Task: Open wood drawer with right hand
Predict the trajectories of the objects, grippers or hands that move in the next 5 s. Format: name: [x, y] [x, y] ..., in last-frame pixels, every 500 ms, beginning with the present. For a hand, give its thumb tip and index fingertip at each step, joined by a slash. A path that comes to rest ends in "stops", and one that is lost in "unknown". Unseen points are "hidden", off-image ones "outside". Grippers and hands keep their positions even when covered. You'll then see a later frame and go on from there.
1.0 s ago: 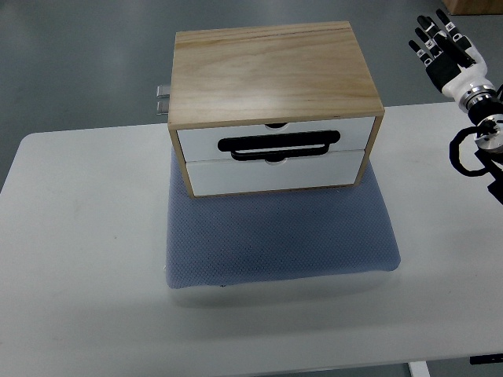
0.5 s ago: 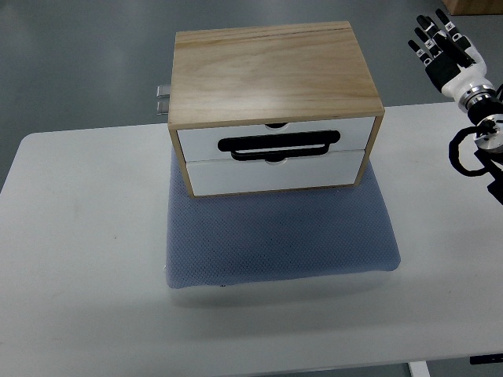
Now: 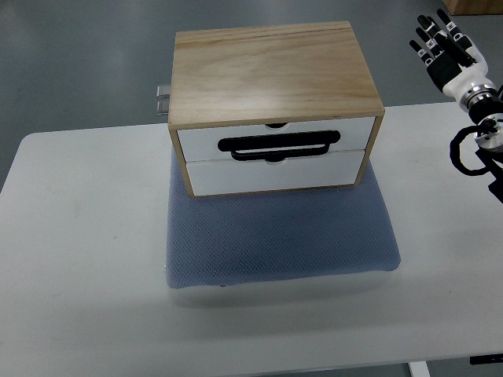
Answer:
black and white robot hand: [421, 18]/[439, 11] [425, 13]/[446, 7] [423, 4]/[444, 0] [396, 13]/[399, 0] [358, 42]/[324, 4] [326, 79]/[260, 30] [306, 134]/[239, 89] [302, 177]/[244, 135] [301, 186]/[251, 146] [300, 186]/[254, 145] [297, 193]/[251, 152]

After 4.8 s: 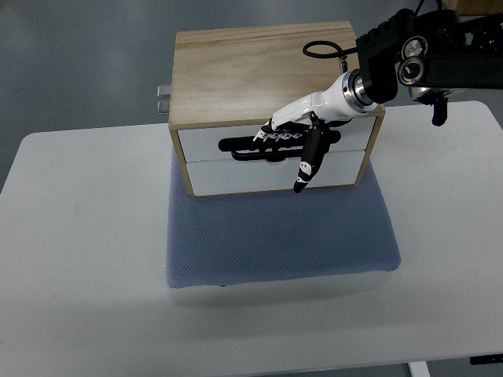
white-fronted wooden drawer with black handle: [277, 140] [277, 143] [279, 153] [281, 161] [282, 163] stops
black and white robot hand: [296, 191]/[251, 150] [297, 196]/[251, 155] [304, 210]/[254, 173] [311, 225]/[255, 189] [316, 236]/[255, 201] [321, 247]/[256, 211] [320, 240]/[250, 200] [293, 159]/[236, 114] [258, 55]/[224, 6] outside [438, 11]/[458, 7]

